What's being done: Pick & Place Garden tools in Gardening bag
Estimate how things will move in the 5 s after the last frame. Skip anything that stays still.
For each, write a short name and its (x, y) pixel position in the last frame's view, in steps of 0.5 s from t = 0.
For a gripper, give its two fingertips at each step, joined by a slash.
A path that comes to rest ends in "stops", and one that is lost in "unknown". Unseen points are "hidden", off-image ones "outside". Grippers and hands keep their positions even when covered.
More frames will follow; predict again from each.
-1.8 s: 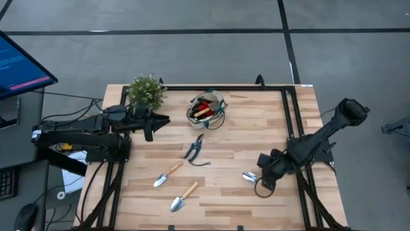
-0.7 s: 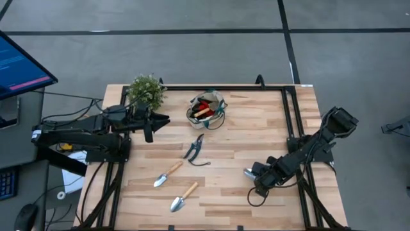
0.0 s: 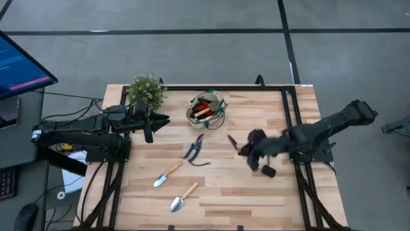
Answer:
wooden-handled garden trowel: (238, 147) (242, 131) (247, 114) (246, 89) (242, 57) (229, 55) (227, 56) (210, 60) (191, 76) (191, 86) (193, 92)
left gripper: (170, 121)/(169, 116) (170, 121)/(169, 116) (170, 121)/(169, 116) (170, 118)/(168, 114) (169, 113)/(167, 110) stops
right gripper: (238, 153)/(240, 150) (241, 137)/(243, 134) (244, 121)/(245, 118) (243, 93)/(245, 91) (239, 58)/(244, 56) (225, 57)/(229, 53) (222, 60)/(224, 58) (206, 65)/(208, 63) (187, 79)/(190, 73) (190, 89)/(192, 85) (195, 95)/(197, 92)

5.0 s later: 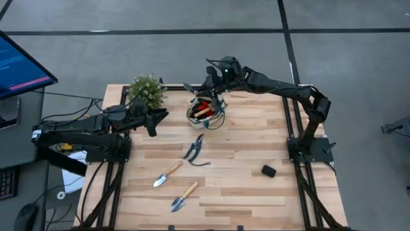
wooden-handled garden trowel: (193, 92) (196, 96) (196, 96) (197, 96) (197, 96) (197, 96) (201, 99) (203, 101) stops
left gripper: (168, 112)/(167, 109) (168, 112)/(167, 109) (168, 112)/(167, 109) (169, 113)/(167, 110) (169, 115)/(167, 111) (165, 114)/(163, 109) (162, 113)/(161, 110) (164, 115)/(163, 111) (167, 118)/(165, 113) (169, 120)/(167, 115) (169, 122)/(167, 118)
right gripper: (195, 95)/(197, 92) (197, 99)/(199, 96) (198, 99)/(200, 96) (198, 99)/(200, 96) (198, 99)/(200, 96) (198, 99)/(200, 96) (202, 102)/(203, 99) (204, 104)/(205, 100) stops

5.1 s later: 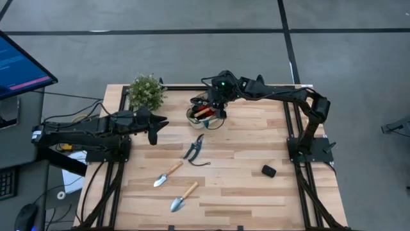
wooden-handled garden trowel: (204, 103) (205, 105) (204, 108) (199, 107) (198, 106) (200, 106) (200, 107) (199, 106) (193, 101) (203, 109) (208, 107)
right gripper: (206, 105)/(207, 101) (207, 108)/(208, 104) (205, 110)/(207, 107) (201, 110)/(203, 106) (200, 109)/(201, 105) (202, 109)/(203, 105) (202, 109)/(203, 105) (201, 109)/(203, 105) (196, 105)/(197, 101) (205, 111)/(206, 107) (210, 109)/(211, 105)

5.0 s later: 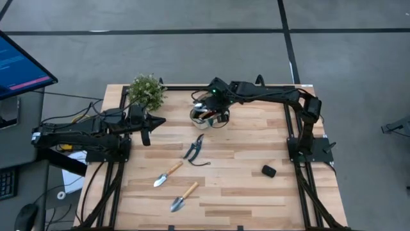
left gripper: (167, 121)/(165, 119) (167, 120)/(165, 118) (167, 120)/(165, 118) (166, 119)/(165, 117) (166, 120)/(165, 118) (166, 121)/(165, 119) (166, 121)/(165, 119) (166, 122)/(165, 120) (167, 125)/(167, 123) (177, 137)/(177, 135) (186, 145)/(190, 141)
right gripper: (210, 109)/(211, 105) (213, 110)/(214, 104) (213, 110)/(215, 102) (234, 103)/(236, 94) (259, 114)/(261, 106) (263, 120)/(264, 112) (267, 126)/(268, 117) (271, 133)/(269, 124) (256, 143)/(255, 134) (243, 143)/(247, 134) (253, 146)/(255, 136)

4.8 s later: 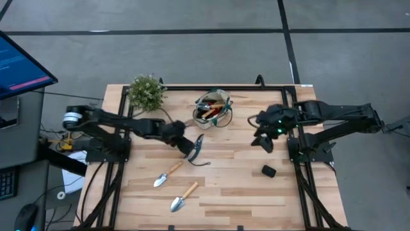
teal pruning shears: (195, 149) (195, 149) (195, 149) (196, 149) (194, 144) (190, 134) (186, 131) (181, 142) (189, 100) (185, 73) (187, 65)
left gripper: (185, 144)/(187, 140) (186, 148)/(194, 143) (189, 151)/(198, 147) (191, 152)/(197, 149) (189, 148)/(194, 145) (185, 141)/(190, 137) (181, 138)/(185, 133) (179, 147)/(183, 142) (187, 105)/(185, 102) (180, 78)/(177, 75) (181, 70)/(179, 67)
right gripper: (251, 145)/(254, 135) (255, 148)/(258, 137) (257, 148)/(260, 138) (258, 150)/(261, 139) (259, 151)/(262, 140) (259, 151)/(262, 139) (259, 150)/(261, 139) (259, 150)/(261, 139) (258, 150)/(261, 139) (257, 146)/(260, 136) (256, 144)/(260, 134)

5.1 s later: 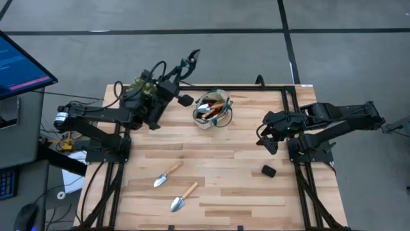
teal pruning shears: (188, 65) (193, 76) (205, 77) (212, 76) (214, 79) (216, 94) (218, 106) (217, 108) (215, 109) (214, 110) (212, 111)
left gripper: (182, 69)/(179, 66) (186, 78)/(184, 76) (199, 80)/(197, 77) (207, 80)/(205, 77) (210, 85)/(209, 82) (213, 98)/(212, 94) (214, 109)/(214, 105) (214, 111)/(213, 107) (212, 112)/(212, 107) (208, 117)/(208, 107) (198, 127)/(197, 118)

